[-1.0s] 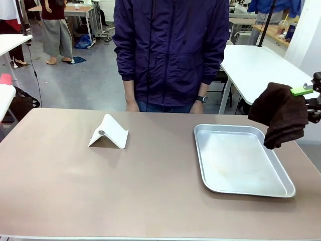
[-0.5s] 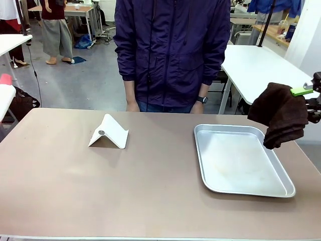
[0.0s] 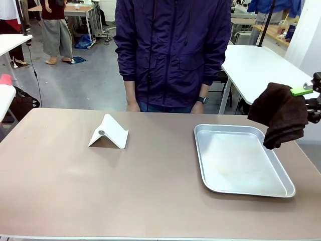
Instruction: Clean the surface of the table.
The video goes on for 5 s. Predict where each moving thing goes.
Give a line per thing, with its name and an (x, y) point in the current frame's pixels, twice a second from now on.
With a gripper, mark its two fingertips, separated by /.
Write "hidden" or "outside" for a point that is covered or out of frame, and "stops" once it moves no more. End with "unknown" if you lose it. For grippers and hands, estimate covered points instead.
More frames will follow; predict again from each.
pink lint roller with black handle: (3, 97) (40, 103) (77, 108) (114, 113) (116, 129) (117, 128) (116, 128) (114, 126) stops
dark brown cloth: (280, 114) (241, 120) (202, 126) (162, 132) (167, 143) (168, 145) (168, 146) (166, 149) stops
robot's left gripper: outside outside (69, 78)/(67, 84) (102, 106)/(98, 109) (106, 120)/(101, 122) (107, 121)/(103, 123) (107, 121)/(102, 123) (108, 114)/(103, 115) (109, 115)/(104, 117) (114, 113)/(100, 117) (113, 113)/(98, 117)
robot's right gripper: (285, 98)/(287, 93) (245, 94)/(247, 89) (179, 96)/(179, 91) (162, 121)/(161, 118) (169, 133)/(167, 130) (168, 134)/(167, 131) (168, 136)/(166, 134) (168, 142)/(166, 139) (165, 142)/(164, 139) (169, 146)/(162, 135) (172, 149)/(162, 132)

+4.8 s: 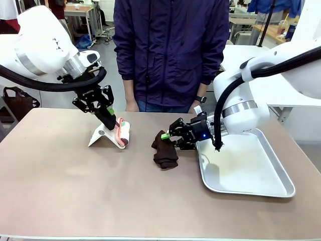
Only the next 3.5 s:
robot's left gripper: (113, 114)/(101, 118) (113, 109)/(93, 116) (104, 104)/(83, 112) (77, 111)/(59, 119) (56, 134)/(49, 140) (43, 117)/(44, 134) (46, 118)/(46, 135) (46, 118)/(46, 134)
robot's right gripper: (167, 146)/(162, 138) (171, 148)/(161, 133) (174, 146)/(160, 133) (189, 142)/(173, 128) (200, 151)/(187, 135) (211, 142)/(213, 118) stops

